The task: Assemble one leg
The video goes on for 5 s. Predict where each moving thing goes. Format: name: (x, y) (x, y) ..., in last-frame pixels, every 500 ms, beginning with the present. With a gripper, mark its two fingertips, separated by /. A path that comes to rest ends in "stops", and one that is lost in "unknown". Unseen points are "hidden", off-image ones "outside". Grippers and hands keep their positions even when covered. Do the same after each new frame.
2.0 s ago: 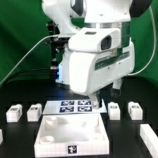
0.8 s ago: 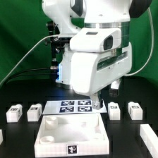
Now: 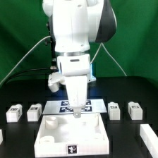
white square tabletop: (72, 134) (72, 134) (72, 135) (71, 136) (72, 137) (91, 140) (112, 145) stops
gripper: (76, 117)/(74, 107) (75, 125)/(75, 114) (74, 122)/(74, 118) (74, 120)/(74, 119) (74, 120)/(74, 119) (93, 123)/(92, 122) (110, 128)/(109, 127) (111, 128)/(111, 127) (112, 132)/(109, 123) (112, 134)/(109, 122) (111, 134)/(109, 122)

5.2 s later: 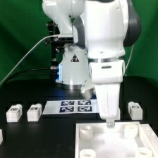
white table leg with tags: (135, 111) (135, 111) (135, 111) (135, 111) (135, 111) (135, 111) (135, 111) (135, 111) (136, 111) (136, 111) (136, 105)
gripper: (111, 127)/(110, 116) (126, 107)/(138, 100) (126, 106)/(147, 100) (127, 105)/(150, 101) (128, 99)/(151, 96) (127, 99)/(150, 96) (127, 106)/(149, 104) (127, 109)/(149, 107) (129, 110)/(146, 108) (133, 110)/(142, 109) (133, 109)/(142, 109)

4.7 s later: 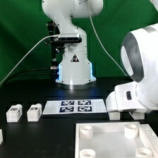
white table leg with tags: (136, 111) (136, 101) (134, 100) (132, 100) (133, 104) (138, 115) (144, 127) (144, 134) (145, 137) stops
gripper: (133, 110)/(142, 109) (132, 101)/(142, 100) (129, 82)/(140, 80) (120, 89)/(133, 87) (120, 96)/(134, 94) (132, 107)/(146, 105) (134, 120)/(148, 117) (133, 128)/(147, 125) (135, 129)/(149, 126) (127, 131)/(156, 125) (126, 131)/(157, 125)

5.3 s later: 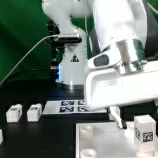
gripper: (126, 128)/(157, 122) (127, 124)/(157, 116) (131, 124)/outside (124, 129)/(157, 122) (127, 129)/outside (135, 128)/(150, 125) (139, 124)/(152, 128) (144, 124)/(150, 131) (144, 122)/(153, 135) (136, 123)/outside (130, 131)/outside

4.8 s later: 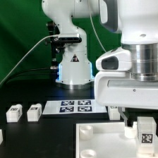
gripper: (133, 126)/outside (131, 132)/outside (136, 131)/(152, 132) (135, 128)/(143, 133) (140, 126)/(145, 133) (135, 125)/outside (130, 131)/outside (133, 134)/(157, 132) (138, 131)/(153, 135) (145, 130)/(150, 136) (144, 128)/(153, 138)

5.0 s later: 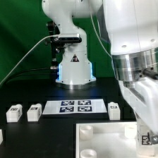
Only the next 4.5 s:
gripper: (144, 128)/(153, 138) (136, 128)/outside (129, 135)/outside (136, 136)/outside (137, 135)/(152, 137) (145, 133)/(151, 139) (145, 131)/(151, 143) (138, 133)/outside (132, 136)/outside (137, 138)/outside

